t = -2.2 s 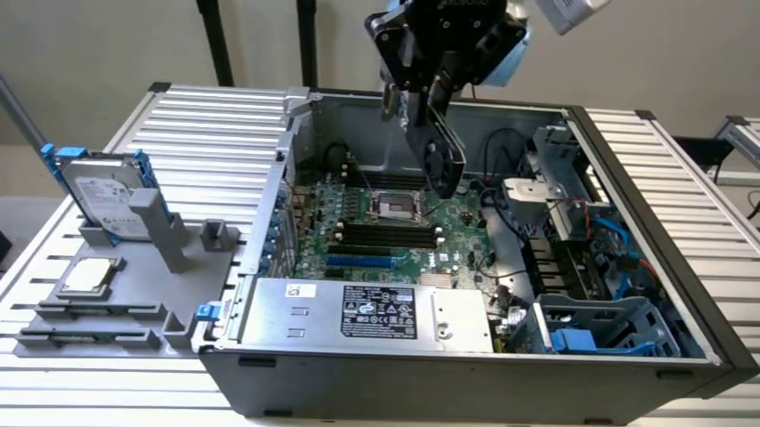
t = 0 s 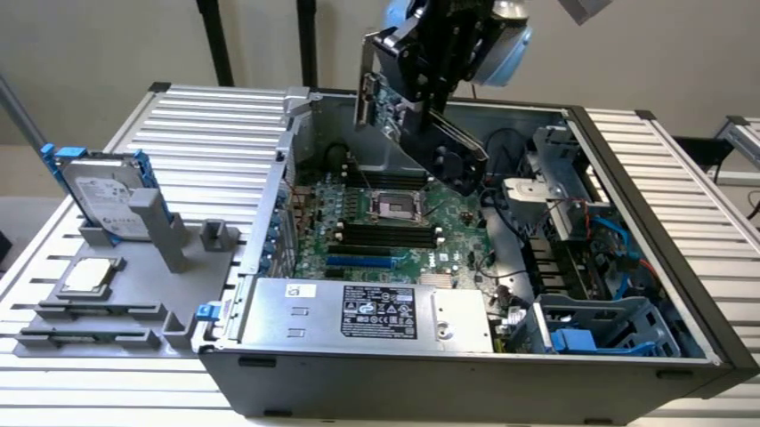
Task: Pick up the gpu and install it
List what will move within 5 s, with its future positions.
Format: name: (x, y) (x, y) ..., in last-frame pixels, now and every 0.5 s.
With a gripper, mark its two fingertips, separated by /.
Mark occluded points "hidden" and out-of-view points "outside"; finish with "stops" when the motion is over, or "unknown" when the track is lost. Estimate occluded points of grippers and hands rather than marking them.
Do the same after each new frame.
graphics card with black cooler: (422, 134) (422, 136) (422, 139) (421, 142) (420, 146) (419, 150) (418, 154) (417, 158) (416, 161) (411, 164) (400, 167)
gripper: (428, 120)/(415, 125) (427, 122)/(416, 128) (426, 124)/(416, 131) (425, 127)/(417, 135) (424, 131)/(417, 139) (423, 136)/(417, 145) (422, 140)/(417, 150) (420, 144)/(418, 154) (419, 148)/(418, 159) (417, 152)/(417, 162) (402, 155)/(402, 166)

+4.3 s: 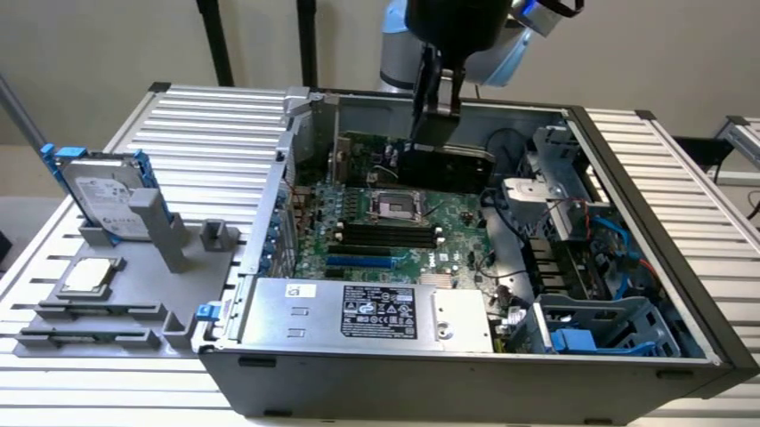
graphics card with black cooler: (416, 164) (405, 165) (392, 170) (384, 175) (380, 180) (378, 186) (376, 192) (374, 198) (370, 204) (367, 209) (364, 213)
gripper: (418, 151)/(418, 161) (409, 153)/(409, 164) (394, 158)/(394, 169) (387, 164)/(386, 174) (384, 170)/(383, 180) (383, 176)/(382, 187) (382, 182)/(382, 193) (380, 188)/(380, 199) (376, 193)/(376, 203) (373, 198)/(373, 208) (371, 203)/(371, 214)

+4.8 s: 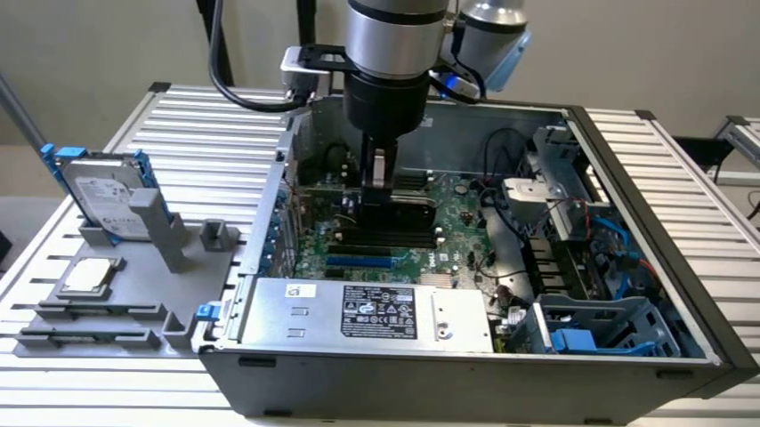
graphics card with black cooler: (365, 211) (364, 217) (363, 223) (362, 229) (361, 232) (360, 234) stops
gripper: (372, 201)/(371, 212) (371, 206)/(371, 217) (370, 212)/(370, 223) (370, 219)/(370, 230) (370, 225)/(369, 235) (368, 225)/(367, 236) stops

